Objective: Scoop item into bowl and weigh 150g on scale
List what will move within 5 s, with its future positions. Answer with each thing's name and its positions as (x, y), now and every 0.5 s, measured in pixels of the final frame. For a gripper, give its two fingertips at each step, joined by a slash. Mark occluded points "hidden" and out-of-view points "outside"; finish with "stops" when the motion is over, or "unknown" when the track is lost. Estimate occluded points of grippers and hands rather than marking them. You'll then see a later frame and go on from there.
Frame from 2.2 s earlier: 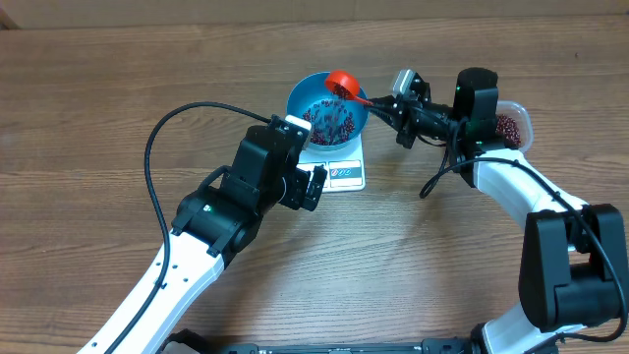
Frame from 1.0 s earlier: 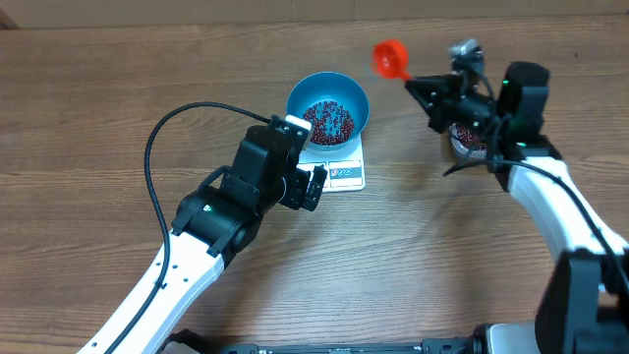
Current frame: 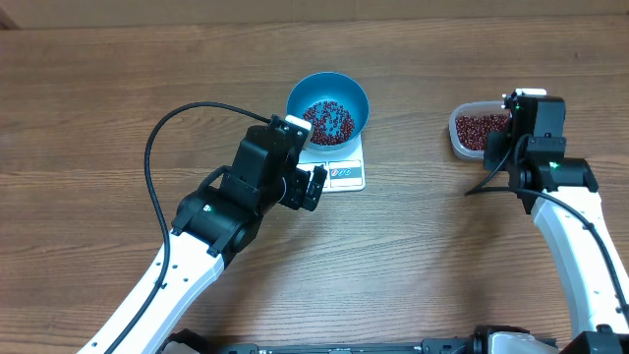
robot's right gripper: (509, 142)/(509, 142) (502, 147)/(502, 147) (502, 148)/(502, 148) (490, 151)/(490, 151) (482, 147)/(482, 146) (476, 146)/(476, 146) (483, 147)/(483, 147) (480, 147)/(480, 147) (482, 148)/(482, 148) (493, 149)/(493, 149) (505, 145)/(505, 145)

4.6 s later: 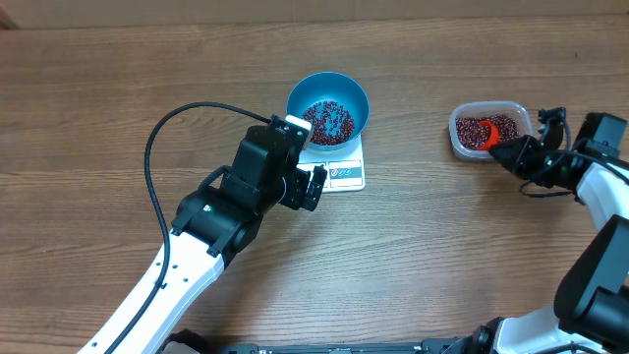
red measuring scoop: (486, 136) (491, 131) (486, 124) (470, 116) (430, 108) (388, 98) (357, 93) (347, 92) (349, 88) (348, 80) (348, 75)
robot's right gripper: (495, 149)/(495, 149) (505, 144)/(505, 144) (500, 139)/(500, 139) (485, 133)/(485, 133) (450, 123)/(450, 123) (406, 112)/(406, 112) (375, 109)/(375, 109) (372, 106)/(372, 106) (373, 106)/(373, 106) (373, 101)/(373, 101) (373, 93)/(373, 93)

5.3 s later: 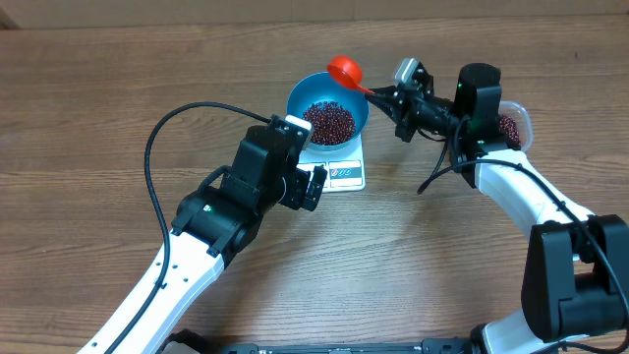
red measuring scoop: (349, 74) (415, 61) (473, 97) (493, 119) (489, 124) (485, 130) (486, 131) (494, 126) (498, 122) hidden hidden
robot's right gripper: (373, 93)/(373, 92) (435, 82)/(435, 82) (490, 112)/(490, 112) (493, 135)/(493, 135) (485, 141)/(488, 141) (484, 137)/(491, 137) (492, 135)/(492, 135) (499, 134)/(499, 134) (503, 130)/(503, 130) (510, 135)/(510, 135) (500, 150)/(500, 150)

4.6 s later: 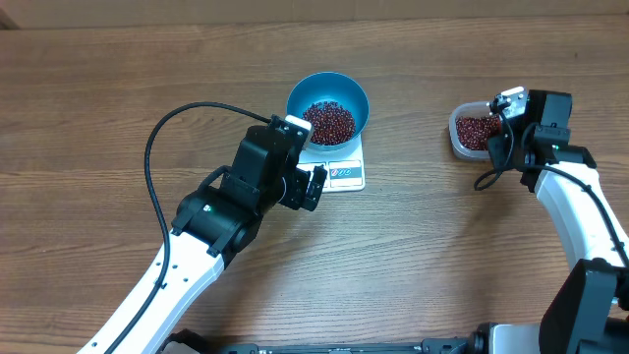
red measuring scoop: hidden hidden hidden (479, 131) (479, 131) (479, 132) (478, 132) (478, 133) (481, 131) (486, 129) (491, 126)
robot's right gripper: (509, 140)/(509, 140) (496, 149)/(496, 149) (485, 146)/(486, 146) (480, 146)/(480, 146) (479, 145)/(479, 145) (481, 145)/(481, 145) (479, 144)/(479, 144) (479, 144)/(479, 144) (494, 146)/(494, 146) (501, 143)/(501, 143) (507, 140)/(507, 140)

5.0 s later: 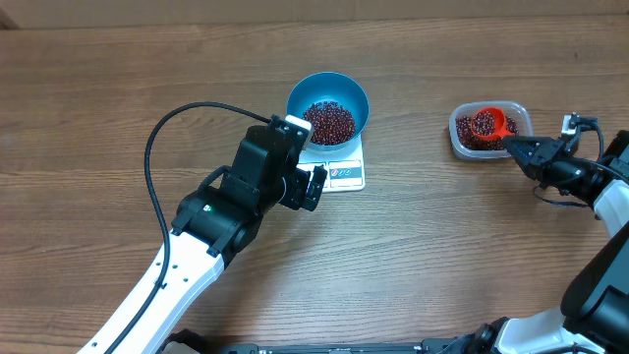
red measuring scoop: (491, 126) (455, 119) (414, 111) (364, 98) (345, 89) (347, 85) (349, 78) (349, 75) (368, 74) (400, 74) (467, 73)
robot's right gripper: (507, 140)/(507, 140) (485, 136)/(485, 136) (436, 124)/(436, 124) (379, 109)/(379, 109) (367, 104)/(367, 104) (369, 101)/(369, 101) (372, 95)/(372, 95) (373, 92)/(373, 92) (375, 100)/(375, 100) (411, 92)/(411, 92) (481, 115)/(481, 115)

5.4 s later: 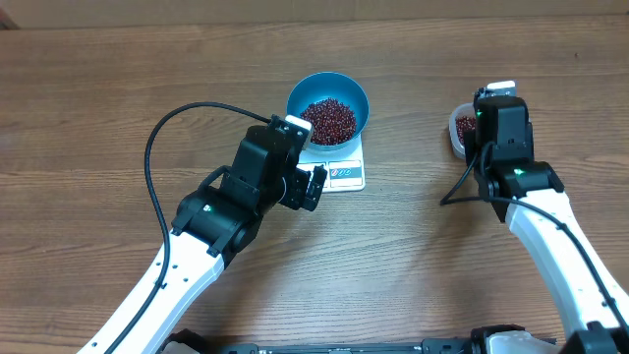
robot's right gripper: (500, 130)/(500, 130) (504, 146)/(504, 146) (511, 145)/(511, 145) (506, 146)/(506, 146) (497, 145)/(497, 145) (488, 144)/(488, 144) (485, 144)/(485, 144) (481, 145)/(481, 145) stops

